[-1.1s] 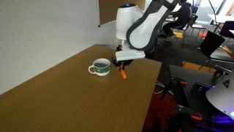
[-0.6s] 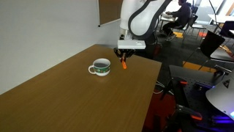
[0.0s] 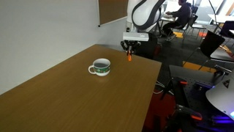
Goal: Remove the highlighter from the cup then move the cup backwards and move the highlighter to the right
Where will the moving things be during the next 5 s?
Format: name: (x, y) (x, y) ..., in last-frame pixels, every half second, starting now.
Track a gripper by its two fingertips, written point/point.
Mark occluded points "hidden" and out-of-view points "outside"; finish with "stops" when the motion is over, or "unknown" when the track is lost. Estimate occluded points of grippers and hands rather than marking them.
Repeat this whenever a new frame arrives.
orange highlighter: (129, 56) (129, 56) (129, 56) (127, 56) (124, 57) (121, 58) (120, 59) (122, 59) stops
gripper: (130, 55)/(128, 55) (131, 55)/(129, 55) (131, 55)/(129, 55) (130, 54)/(129, 54) (127, 56)/(125, 55) (124, 57)/(122, 57) (123, 58)/(120, 57) (124, 58)/(118, 55) (125, 57)/(117, 53) (126, 55)/(117, 51) (130, 53)/(119, 50)

